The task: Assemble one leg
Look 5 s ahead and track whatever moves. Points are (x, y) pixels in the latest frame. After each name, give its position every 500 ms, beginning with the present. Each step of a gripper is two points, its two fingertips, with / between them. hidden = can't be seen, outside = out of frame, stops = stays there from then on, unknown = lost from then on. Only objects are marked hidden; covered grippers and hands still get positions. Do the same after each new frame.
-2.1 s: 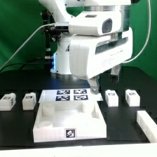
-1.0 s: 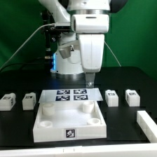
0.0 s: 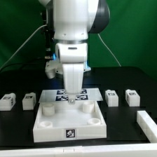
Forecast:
white square tabletop: (70, 122) (70, 122) (70, 121) (70, 121) (70, 122) (76, 124) (102, 129) (111, 131) stops
gripper: (73, 101)/(71, 92) (67, 112)/(66, 102) (67, 109)/(67, 106) (67, 107)/(67, 107) (67, 107)/(67, 107) (69, 110)/(69, 109) (97, 117)/(96, 116) (103, 119)/(103, 118) (103, 123)/(101, 114) (104, 124)/(100, 113) (103, 124)/(100, 113)

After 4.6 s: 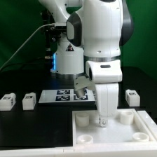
gripper: (104, 124)/(100, 113) (103, 120)/(101, 109) (117, 98)/(126, 91) (120, 97)/(139, 92) (125, 96)/(147, 92) (124, 94)/(146, 90) (127, 93)/(149, 92) (126, 94)/(148, 93) (123, 98)/(144, 98) (127, 98)/(141, 98) (129, 98)/(139, 98)

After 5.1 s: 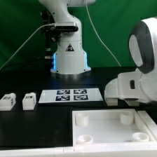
white table leg with tags: (131, 98) (133, 92) (134, 72) (136, 67) (137, 63) (151, 63) (147, 76) (146, 82) (147, 83) (147, 90) (146, 100)
gripper: (129, 98)/(139, 98) (131, 93)/(140, 93) (129, 66)/(141, 65) (129, 52)/(142, 51) (131, 54)/(144, 52) (144, 50)/outside (142, 54)/outside (137, 71)/(152, 69) (137, 71)/(152, 69) (139, 85)/(154, 83) (135, 99)/(149, 97)

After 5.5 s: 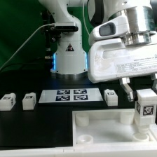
white table leg with tags: (145, 111) (143, 115) (143, 119) (144, 122) stops
gripper: (137, 100)/(152, 98) (134, 104)/(148, 102) (135, 109)/(149, 107) (135, 112)/(149, 109) (127, 113)/(156, 108) (127, 113)/outside (124, 109)/(155, 104) (123, 100)/(154, 96) (123, 100)/(154, 96) (122, 99)/(153, 94) (127, 98)/outside

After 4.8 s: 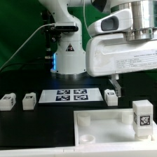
white table leg with tags: (143, 121) (143, 121) (143, 121) (145, 121) (145, 121) (140, 122) (140, 122) (139, 122) (144, 121) (145, 122) (143, 122)
gripper: (125, 96)/(156, 91) (131, 106)/outside (130, 118)/outside (136, 117)/(156, 114) (138, 117)/(153, 116) (134, 118)/(148, 119) (134, 118)/(148, 119) (133, 118)/(147, 119) (143, 116)/(150, 120) (149, 117)/(151, 121) (141, 111)/(155, 122)

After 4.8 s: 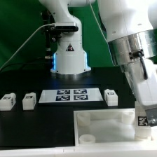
gripper: (147, 115)/(153, 124) (133, 112)/outside (131, 112)/outside (138, 111)/outside (142, 112)/(153, 117) (143, 112)/(151, 119) (135, 112)/outside (131, 115)/outside (129, 117)/(156, 116) (135, 116)/(151, 117) (136, 115)/(146, 120)

